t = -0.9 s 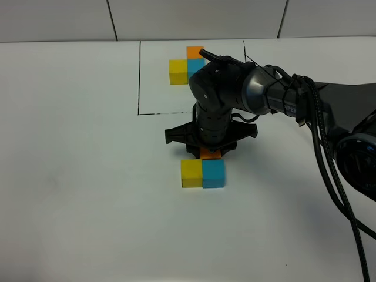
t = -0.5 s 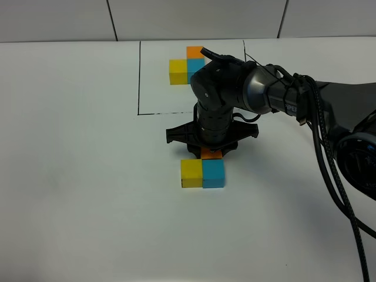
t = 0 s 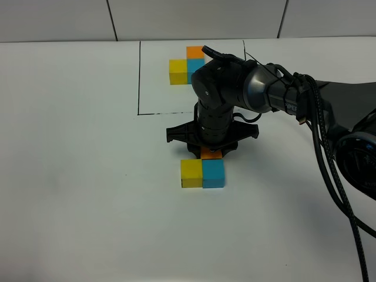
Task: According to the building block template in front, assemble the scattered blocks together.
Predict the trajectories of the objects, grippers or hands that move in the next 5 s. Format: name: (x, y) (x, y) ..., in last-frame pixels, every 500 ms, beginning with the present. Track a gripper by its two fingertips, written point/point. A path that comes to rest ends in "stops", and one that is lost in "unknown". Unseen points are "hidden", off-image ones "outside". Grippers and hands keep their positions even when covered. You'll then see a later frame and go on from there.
black gripper: (199, 157)/(223, 156) (198, 159)/(223, 157) (197, 159)/(223, 157) (197, 160)/(223, 158) (189, 162)/(223, 158) (181, 148)/(229, 140) (225, 105)/(278, 97) (298, 95)/(332, 90) (350, 132)/(340, 125) outside outside

